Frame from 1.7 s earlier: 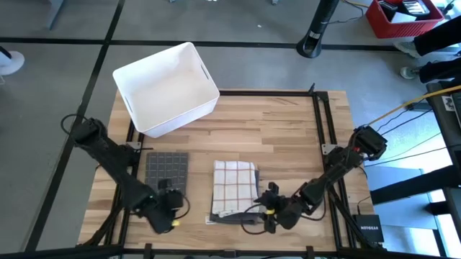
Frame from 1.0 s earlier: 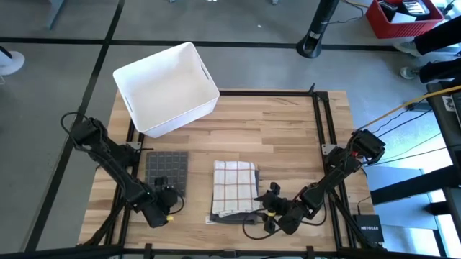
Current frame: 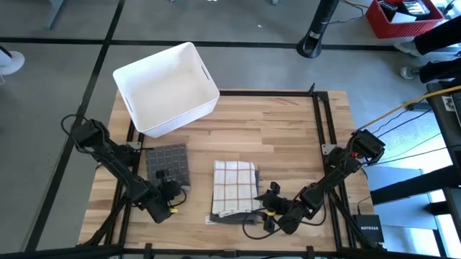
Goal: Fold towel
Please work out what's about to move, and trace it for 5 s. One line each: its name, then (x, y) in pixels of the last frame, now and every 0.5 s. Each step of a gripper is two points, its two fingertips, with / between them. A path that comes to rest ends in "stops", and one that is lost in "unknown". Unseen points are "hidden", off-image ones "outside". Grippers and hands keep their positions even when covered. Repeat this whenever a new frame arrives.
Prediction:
dark grey checked towel: (168, 166) (178, 162) (188, 158) (203, 153) (227, 145) (233, 150) (235, 157) (237, 162) (234, 159) (232, 157) (234, 167)
robot's left gripper: (177, 189)/(177, 190) (177, 220)/(177, 220) (193, 200)/(193, 200) (213, 166)/(213, 166) (224, 152)/(224, 152) (235, 152)/(235, 152) (231, 167)/(231, 167) (230, 176)/(230, 176) (224, 160)/(224, 160) (227, 160)/(227, 160) (230, 174)/(231, 175)
robot's right gripper: (252, 211)/(254, 199) (251, 212)/(253, 200) (250, 211)/(253, 199) (250, 211)/(253, 199) (253, 215)/(256, 204) (260, 197)/(265, 188) (256, 191)/(262, 182) stops

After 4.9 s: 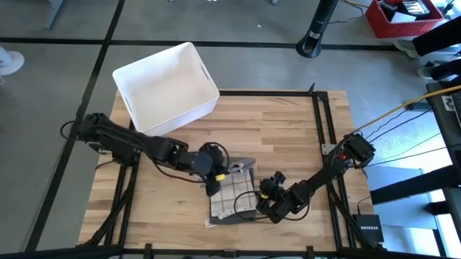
dark grey checked towel: (234, 165) (234, 172) (233, 178) (233, 179) (233, 180) (236, 175) (254, 151) (263, 142) stops
stack of folded towels with white plaid towel: (232, 193) (232, 193) (232, 193) (232, 193) (232, 192) (235, 185) (252, 159) (259, 150) stops
robot's left gripper: (228, 171)/(228, 172) (237, 185)/(237, 187) (241, 192)/(242, 194) (229, 197)/(229, 206) (209, 199)/(209, 207) (206, 201)/(205, 208) (198, 183)/(197, 190) (208, 168)/(207, 172) (196, 145)/(196, 146) (182, 146)/(182, 146) (177, 159)/(177, 159)
robot's right gripper: (255, 193)/(261, 184) (255, 193)/(261, 184) (255, 193)/(260, 184) (261, 203)/(264, 193) (244, 209)/(246, 196) (228, 190)/(229, 179) (252, 157)/(253, 146) (256, 149)/(258, 138) (266, 139)/(266, 138) (275, 140)/(275, 139) (278, 140)/(278, 139)

